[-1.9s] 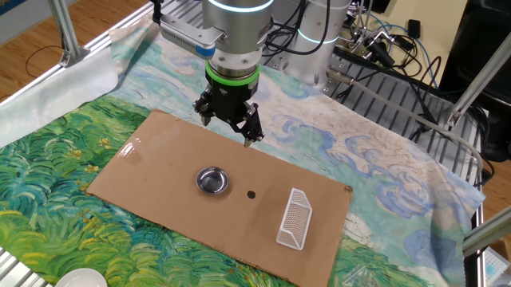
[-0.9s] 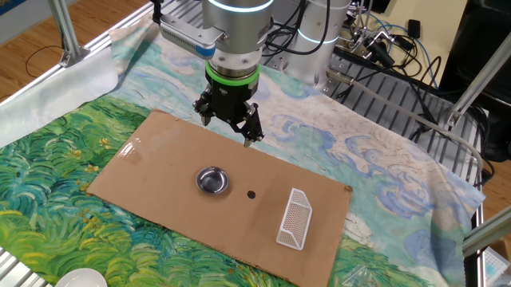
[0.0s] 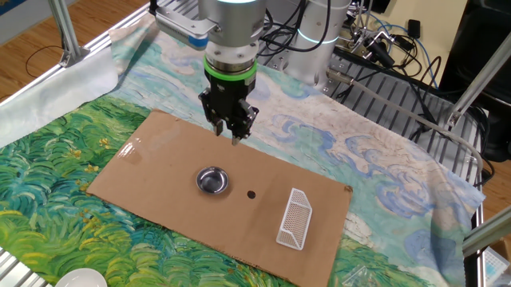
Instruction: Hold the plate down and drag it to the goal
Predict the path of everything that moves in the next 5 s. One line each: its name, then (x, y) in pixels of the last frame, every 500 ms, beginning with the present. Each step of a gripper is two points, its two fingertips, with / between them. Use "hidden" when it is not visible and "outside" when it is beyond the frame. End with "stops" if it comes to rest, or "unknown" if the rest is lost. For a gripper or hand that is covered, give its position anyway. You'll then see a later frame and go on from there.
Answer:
gripper: (237, 141)/(217, 130) (231, 139)/(223, 134) (231, 139)/(224, 135) (231, 139)/(224, 135) (232, 139)/(224, 135) (231, 139)/(225, 135) (228, 137)/(228, 137) (228, 137)/(228, 137) (226, 148)/(226, 148) (219, 162)/(219, 162) (217, 172)/(217, 172)

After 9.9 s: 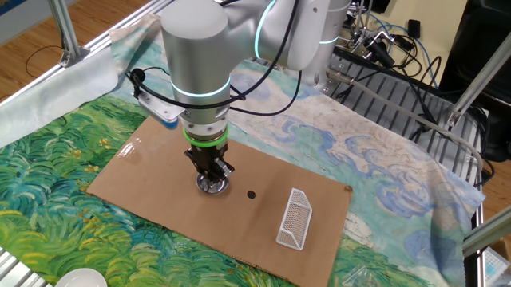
small round metal plate: (212, 180) (212, 180) (212, 180) (215, 182) (218, 184) (222, 186) (224, 187) (229, 189) (239, 191) (244, 191) (250, 192)
gripper: (211, 182)/(211, 182) (212, 182)/(212, 182) (212, 182)/(212, 182) (214, 183)/(214, 183) (218, 185)/(218, 185) (223, 188)/(223, 188) (232, 191)/(232, 191) (238, 194)/(238, 194) (245, 195)/(245, 195) (252, 196)/(252, 196) (258, 198)/(258, 198)

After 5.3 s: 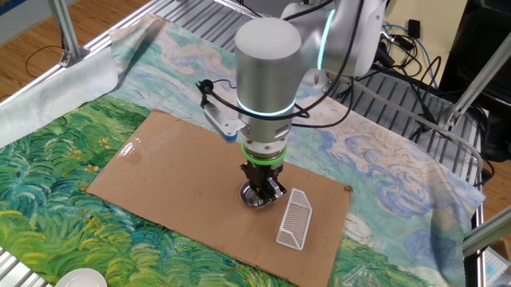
gripper: (262, 200)/(262, 200) (268, 199)/(268, 199) (269, 200)/(269, 200) (270, 201)/(270, 201) (269, 199)/(269, 199) (263, 196)/(263, 196) (260, 192)/(260, 192) (260, 193)/(260, 193) (264, 197)/(255, 189) stops

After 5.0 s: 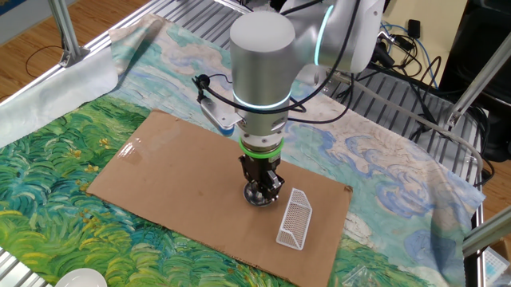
small round metal plate: (259, 193) (263, 195) (267, 196) (269, 197) stops
gripper: (267, 199)/(257, 189) (272, 201)/(262, 190) (275, 202)/(265, 191) (279, 203)/(270, 192) (280, 204)/(271, 193) (280, 204)/(271, 193) (280, 204)/(271, 193) (279, 204)/(270, 193) (278, 203)/(271, 194) (274, 199)/(274, 199) (274, 200)/(274, 200)

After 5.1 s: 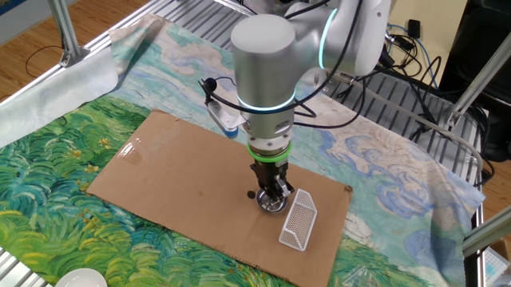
gripper: (274, 200)/(274, 200) (276, 200)/(276, 200) (276, 200)/(276, 200) (277, 200)/(277, 200) (277, 200)/(277, 200) (277, 200)/(277, 200) (276, 200)/(276, 200) (277, 200)/(277, 200) (281, 202)/(281, 202) (286, 205)/(286, 205) (286, 206)/(286, 206)

